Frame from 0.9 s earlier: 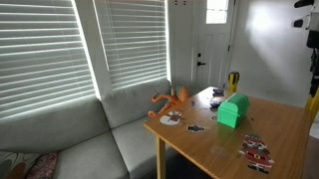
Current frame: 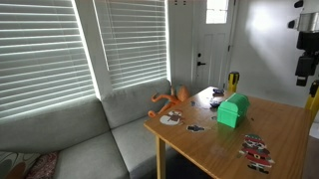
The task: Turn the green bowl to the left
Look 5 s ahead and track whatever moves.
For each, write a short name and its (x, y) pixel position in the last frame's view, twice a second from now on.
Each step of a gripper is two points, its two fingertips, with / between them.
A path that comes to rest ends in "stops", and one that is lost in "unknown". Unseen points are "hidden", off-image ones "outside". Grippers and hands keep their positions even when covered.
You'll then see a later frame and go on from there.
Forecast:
gripper: (309, 75)/(301, 85) (286, 80)/(267, 85) (266, 86)/(242, 86) (250, 93)/(226, 89) (247, 100)/(223, 96) (247, 105)/(224, 101) (247, 107)/(224, 103) (246, 107)/(223, 105) (245, 106)/(226, 108) (243, 103)/(230, 109) (238, 101)/(232, 110)

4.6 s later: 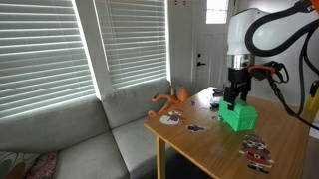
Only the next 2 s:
gripper: (243, 102)/(231, 109) (237, 100)/(232, 110) (233, 100)/(232, 110) (234, 97)/(232, 106) (247, 84)/(241, 92)

